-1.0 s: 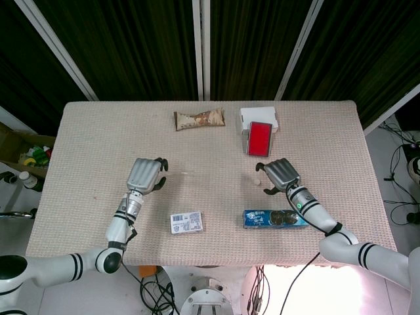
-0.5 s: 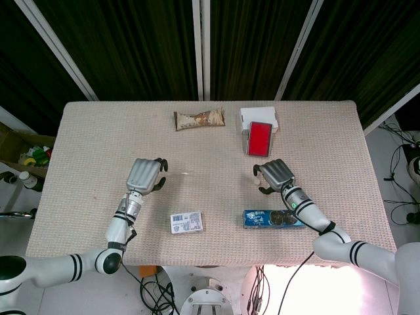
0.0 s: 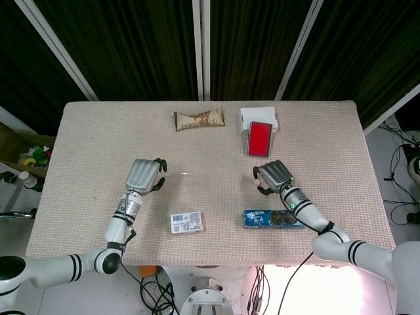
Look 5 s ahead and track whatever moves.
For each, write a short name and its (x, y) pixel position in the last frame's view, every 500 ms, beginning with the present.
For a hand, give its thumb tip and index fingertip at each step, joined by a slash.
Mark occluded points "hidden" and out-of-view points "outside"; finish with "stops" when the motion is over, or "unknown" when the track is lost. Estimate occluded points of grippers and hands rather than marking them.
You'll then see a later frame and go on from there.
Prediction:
clear test tube: (175, 173) (175, 173) (177, 170) (186, 168) (195, 171) (199, 171) (198, 172) (197, 173) (197, 173) (195, 173) (193, 174)
small white stopper: (257, 182) (257, 181) (258, 170) (241, 163) (224, 163) (218, 165) (214, 164) (212, 165) (212, 165) (212, 166) (210, 169)
left robot hand: (163, 179)/(165, 171) (163, 179)/(165, 171) (169, 176)/(169, 168) (183, 175)/(183, 167) (192, 177)/(192, 169) (194, 177)/(195, 169) (195, 178)/(196, 170) (196, 179)/(197, 171) (195, 179)/(195, 171) (193, 179)/(194, 171) (189, 179)/(190, 171)
right robot hand: (258, 187)/(256, 178) (258, 185)/(257, 178) (259, 174)/(258, 166) (245, 166)/(243, 157) (226, 167)/(224, 158) (220, 169)/(218, 160) (217, 168)/(215, 159) (215, 168)/(213, 159) (216, 168)/(213, 160) (216, 170)/(214, 161) (225, 175)/(221, 158)

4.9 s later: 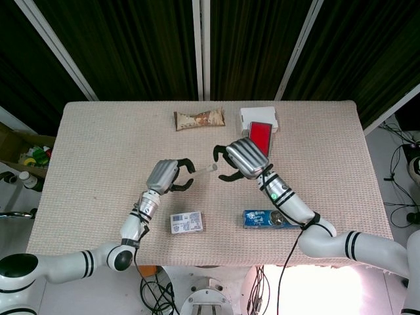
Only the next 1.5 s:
clear test tube: (195, 174) (186, 173) stops
small white stopper: (213, 168) (204, 172) (205, 178) (204, 179)
left robot hand: (192, 180)/(193, 172) (179, 177)/(181, 169) (174, 177)/(177, 166) (172, 177)/(178, 161)
right robot hand: (219, 177)/(216, 161) (249, 172)/(246, 151) (285, 180)/(286, 159) (302, 188)/(304, 165)

